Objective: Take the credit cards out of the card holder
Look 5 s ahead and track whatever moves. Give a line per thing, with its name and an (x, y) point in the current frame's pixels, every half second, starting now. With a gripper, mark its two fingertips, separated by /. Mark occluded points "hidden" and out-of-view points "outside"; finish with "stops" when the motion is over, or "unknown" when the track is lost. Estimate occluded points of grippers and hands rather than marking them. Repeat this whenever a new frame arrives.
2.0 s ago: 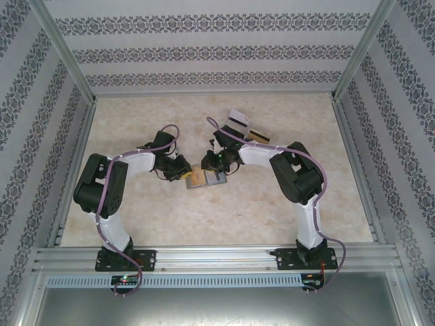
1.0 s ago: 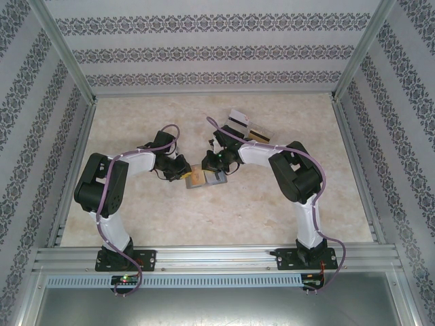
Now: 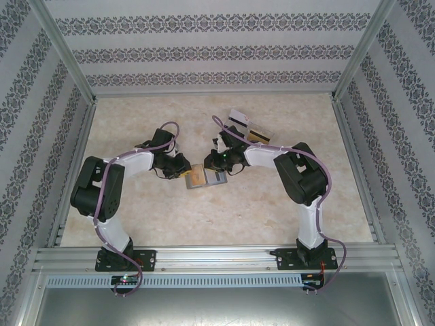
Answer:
orange credit card: (197, 176) (198, 175) (198, 175) (198, 175) (198, 175) (201, 174) (205, 172) (204, 171) (204, 170) (204, 171) (208, 162)
robot's left gripper: (189, 172)/(191, 170) (189, 175)/(190, 174) (190, 174)/(191, 174) (190, 174)/(191, 174) (190, 174)/(191, 174) (189, 174)/(193, 172) (190, 169)/(193, 168) (197, 173)/(197, 173) (197, 173)/(197, 173) (197, 173)/(197, 173) (193, 171)/(200, 167)

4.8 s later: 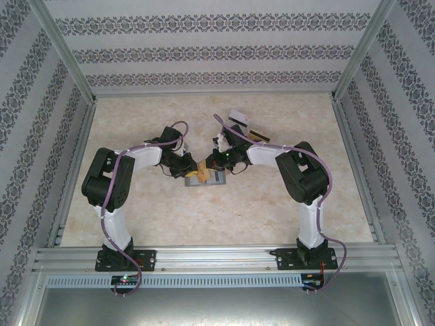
orange credit card: (203, 171) (214, 152) (247, 125) (258, 125) (258, 134) (258, 137) stops
robot's left gripper: (196, 173)/(198, 172) (186, 164)/(199, 157) (155, 151)/(175, 142) (138, 150)/(159, 141) (134, 149)/(156, 141) (135, 149)/(156, 141) (135, 150)/(156, 141) (135, 150)/(156, 142) (138, 152)/(158, 144) (145, 156)/(164, 147) (171, 164)/(188, 156)
robot's right gripper: (204, 167)/(205, 167) (217, 147)/(217, 147) (260, 115)/(261, 115) (256, 122)/(256, 122) (257, 130)/(257, 130) (259, 132)/(259, 132) (255, 135)/(258, 131) (248, 128)/(260, 118) (206, 159)/(219, 156) (204, 166)/(215, 167) (206, 168)/(218, 169)

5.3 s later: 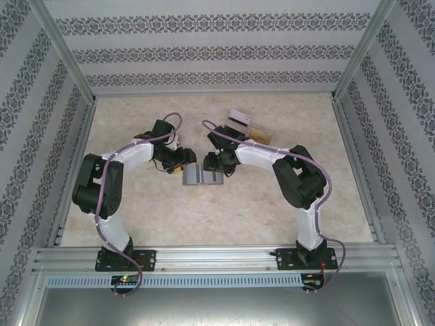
pale pink patterned card: (211, 173) (211, 173) (210, 172) (208, 172) (200, 172) (194, 173) (194, 173) (194, 173) (195, 172) (196, 172) (208, 168)
robot's left gripper: (184, 168)/(196, 163) (190, 171)/(195, 168) (190, 169)/(195, 167) (190, 168)/(194, 166) (176, 157)/(186, 151) (166, 157)/(177, 150) (186, 166)/(190, 163) (186, 170)/(188, 169) stops
robot's right gripper: (207, 168)/(218, 169) (207, 166)/(216, 168) (207, 166)/(216, 168) (204, 164)/(212, 166) (197, 163)/(205, 166) (191, 163)/(199, 166) (198, 164)/(202, 166) (199, 169)/(203, 170) (198, 169)/(201, 170) (202, 168)/(203, 168) (211, 163)/(211, 163)

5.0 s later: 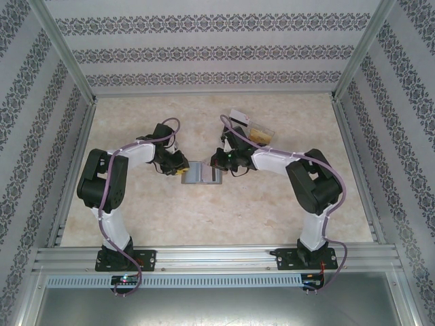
pale pink patterned card: (208, 168) (205, 154) (201, 140) (200, 134) (202, 132) (213, 124) (230, 108) (236, 106) (239, 112) (238, 116) (238, 118)
robot's left gripper: (185, 170)/(188, 168) (181, 151)/(193, 142) (196, 137)/(199, 132) (198, 130)/(198, 130) (197, 127)/(197, 127) (178, 142)/(188, 131) (150, 152)/(169, 140) (144, 155)/(165, 146) stops
robot's right gripper: (210, 164)/(211, 164) (210, 145)/(211, 145) (207, 136)/(207, 136) (206, 130)/(208, 132) (203, 131)/(204, 132) (214, 131)/(215, 131) (236, 107)/(236, 107) (237, 108)/(237, 108) (241, 110)/(241, 110) (243, 115)/(244, 114) (241, 115)/(247, 108)

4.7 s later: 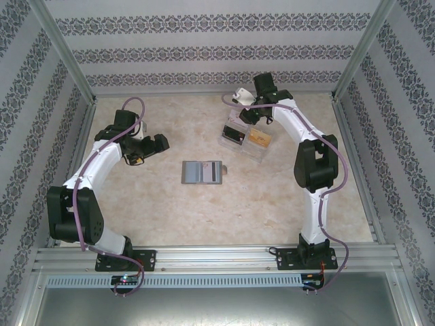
robot's left gripper: (146, 156)/(166, 147) (147, 157)/(167, 148) (156, 160)/(174, 149) (168, 164)/(184, 153) (187, 167)/(196, 160) (196, 170)/(202, 166) (199, 170)/(204, 167) (201, 170)/(205, 168) (203, 169)/(206, 167) (204, 168)/(205, 167) (199, 163)/(199, 163)
robot's right gripper: (243, 116)/(246, 112) (237, 116)/(247, 110) (206, 160)/(217, 160) (206, 167)/(215, 168) (212, 165)/(218, 166) stops

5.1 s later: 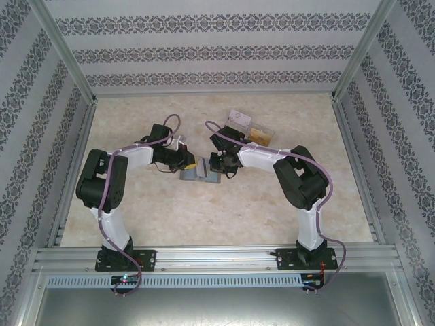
white card with black stripe: (202, 167) (186, 157) (190, 137) (200, 133) (209, 129) (219, 125) (238, 112) (237, 113) (237, 115) (238, 118) (239, 120)
robot's left gripper: (197, 164)/(197, 164) (182, 154)/(182, 154) (184, 135)/(184, 135) (193, 123)/(193, 123) (194, 122)/(194, 122) (157, 142)/(173, 128) (138, 144)/(159, 136) stops
robot's right gripper: (213, 168)/(216, 168) (206, 165)/(214, 167) (210, 135)/(221, 139) (205, 123)/(209, 128) (204, 120)/(204, 120) (222, 124)/(223, 124) (243, 111)/(243, 111) (240, 111)/(240, 110) (241, 112)/(241, 112) (242, 114)/(243, 112) (241, 111)/(248, 106)

